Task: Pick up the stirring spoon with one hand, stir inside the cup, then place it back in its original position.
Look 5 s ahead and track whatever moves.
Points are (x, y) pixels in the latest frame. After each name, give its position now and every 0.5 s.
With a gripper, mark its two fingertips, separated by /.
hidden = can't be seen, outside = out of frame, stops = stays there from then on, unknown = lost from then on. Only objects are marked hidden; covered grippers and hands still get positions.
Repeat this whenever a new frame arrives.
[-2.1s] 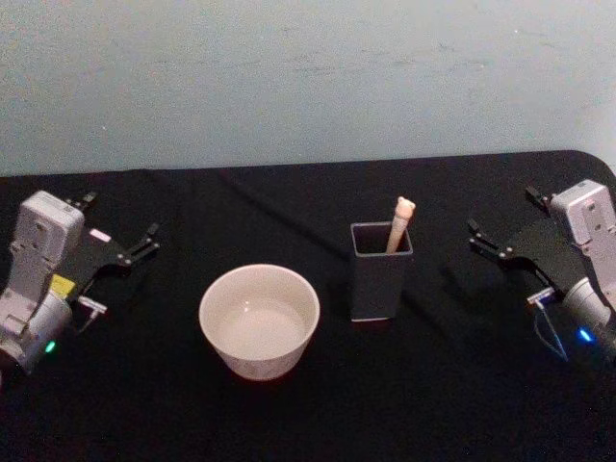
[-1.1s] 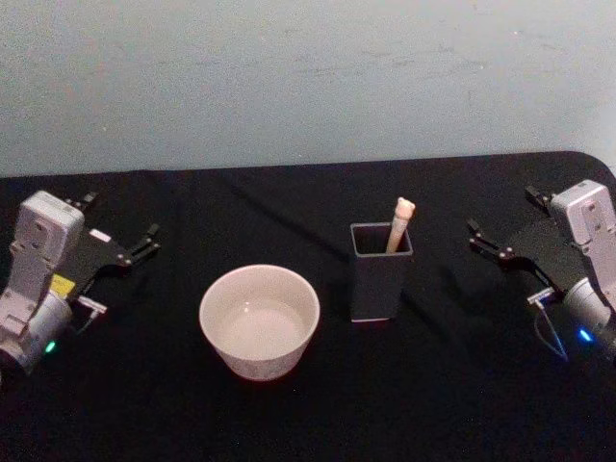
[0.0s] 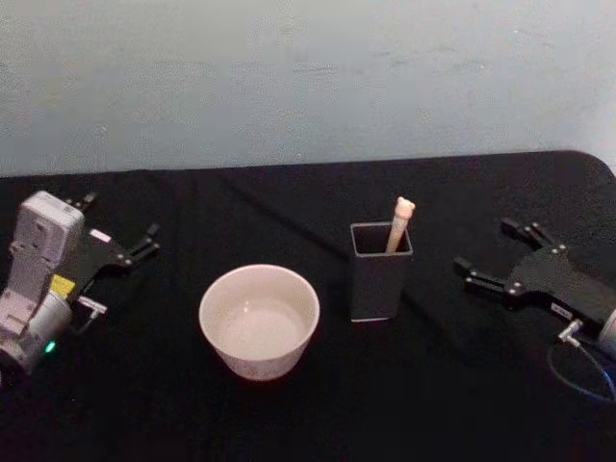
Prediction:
metal spoon with cream bear handle: (389, 253) (389, 253) (389, 253) (389, 253) (389, 253) (389, 253) (392, 252) (395, 251) (397, 248) (391, 211) (385, 175)
robot's right gripper: (460, 262)/(505, 225) (418, 246)/(462, 210) (389, 232)/(434, 200) (383, 221)/(428, 194) (384, 220)/(428, 194) (386, 218)/(424, 195) (398, 211)/(414, 202) (402, 210)/(412, 204) (403, 206)/(413, 200) (405, 180)/(416, 175) (410, 124)/(420, 120)

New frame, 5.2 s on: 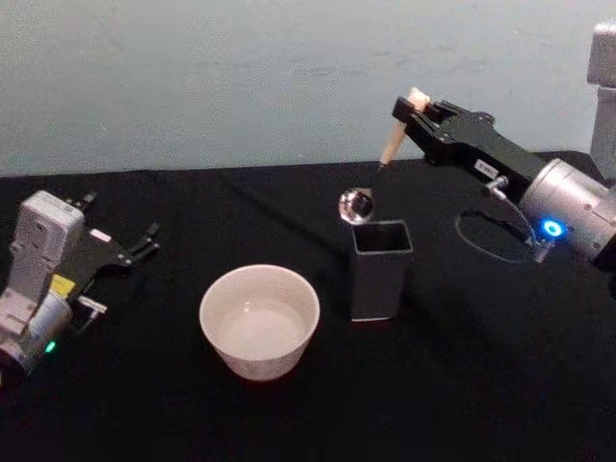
metal spoon with cream bear handle: (383, 160) (345, 212) (306, 263) (268, 297) (246, 282) (251, 278) (266, 298) (262, 306) (247, 281) (275, 281) (281, 299)
robot's right gripper: (402, 104)/(413, 99) (338, 135)/(348, 129) (299, 212)/(308, 202) (263, 261)/(271, 249) (231, 243)/(240, 232) (261, 211)/(271, 202) (296, 242)/(305, 232) (254, 267)/(262, 256) (239, 234)/(248, 225) (276, 223)/(286, 214) (287, 263)/(295, 253)

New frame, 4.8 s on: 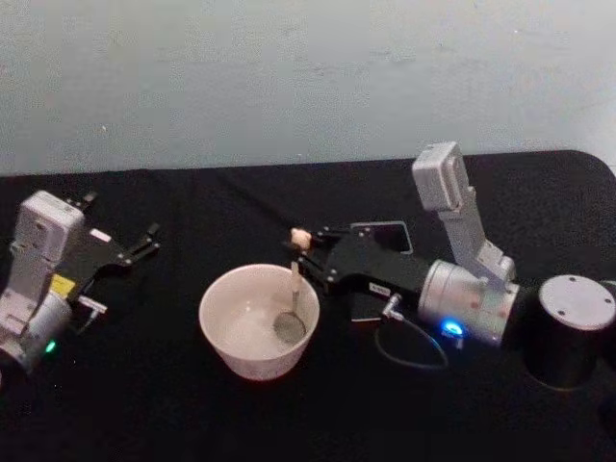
metal spoon with cream bear handle: (294, 289) (263, 314) (245, 281) (281, 268) (290, 285) (264, 306) (255, 282) (282, 277) (308, 261) (326, 219) (344, 177)
robot's right gripper: (290, 245)/(299, 235) (261, 279)/(269, 267) (241, 240)/(251, 230) (278, 222)/(288, 213) (297, 245)/(306, 234) (261, 271)/(270, 259) (243, 236)/(253, 227) (285, 226)/(294, 216) (291, 244)/(300, 235) (298, 204)/(308, 196) (364, 122)/(375, 119)

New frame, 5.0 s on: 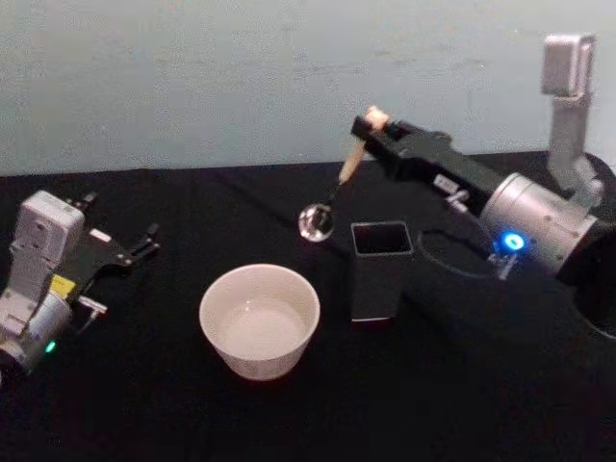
metal spoon with cream bear handle: (344, 177) (391, 168) (408, 190) (396, 223) (391, 243) (391, 252) stops
robot's right gripper: (364, 122)/(375, 119) (434, 105)/(444, 102) (428, 140)/(439, 136) (411, 175)/(422, 171) (403, 199)/(414, 194) (400, 211)/(410, 206) (399, 214)/(409, 209) (398, 213)/(410, 207) (386, 217)/(418, 201) (382, 211)/(428, 188) (442, 108)/(503, 95)

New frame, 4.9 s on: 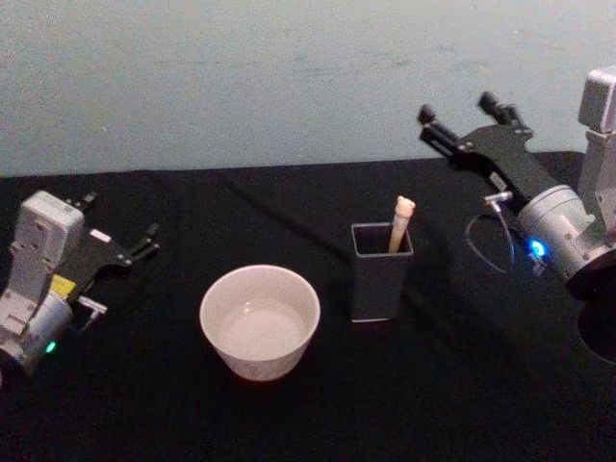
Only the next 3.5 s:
robot's right gripper: (430, 111)/(490, 98) (455, 187)/(514, 169) (449, 222)/(506, 203) stops

